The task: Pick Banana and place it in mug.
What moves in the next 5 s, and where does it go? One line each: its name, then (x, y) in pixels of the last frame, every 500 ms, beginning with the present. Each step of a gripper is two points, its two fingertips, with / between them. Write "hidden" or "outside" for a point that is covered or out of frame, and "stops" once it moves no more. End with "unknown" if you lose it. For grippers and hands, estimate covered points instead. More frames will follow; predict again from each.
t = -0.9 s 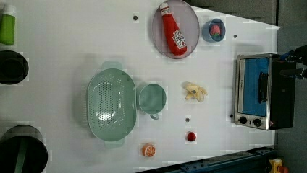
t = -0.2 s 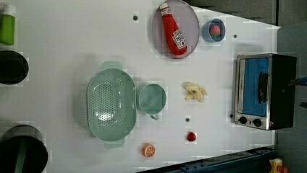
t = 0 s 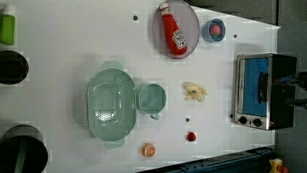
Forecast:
yellow plush peeled banana: (194, 92) (194, 92) (194, 92) (194, 92) (195, 92) (200, 85) (227, 84) (254, 83) (237, 87) (201, 91) (170, 87)
black robot gripper: (273, 82)/(286, 101) (230, 92)/(239, 97) (204, 97)/(210, 95) (192, 98)/(197, 97) (189, 99)/(193, 98) (195, 93)/(199, 93) (222, 95)/(227, 95) (246, 95)/(252, 97) (228, 101)/(234, 101) (193, 104)/(199, 104) (162, 99)/(168, 99)

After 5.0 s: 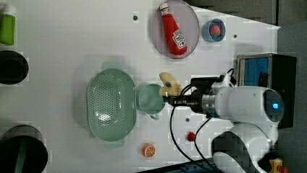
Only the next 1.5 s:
yellow plush peeled banana: (170, 86) (165, 93) (152, 97) (148, 98)
black robot gripper: (163, 99)/(168, 99) (156, 105)/(161, 105) (157, 106)/(163, 105) (210, 86)/(218, 87)

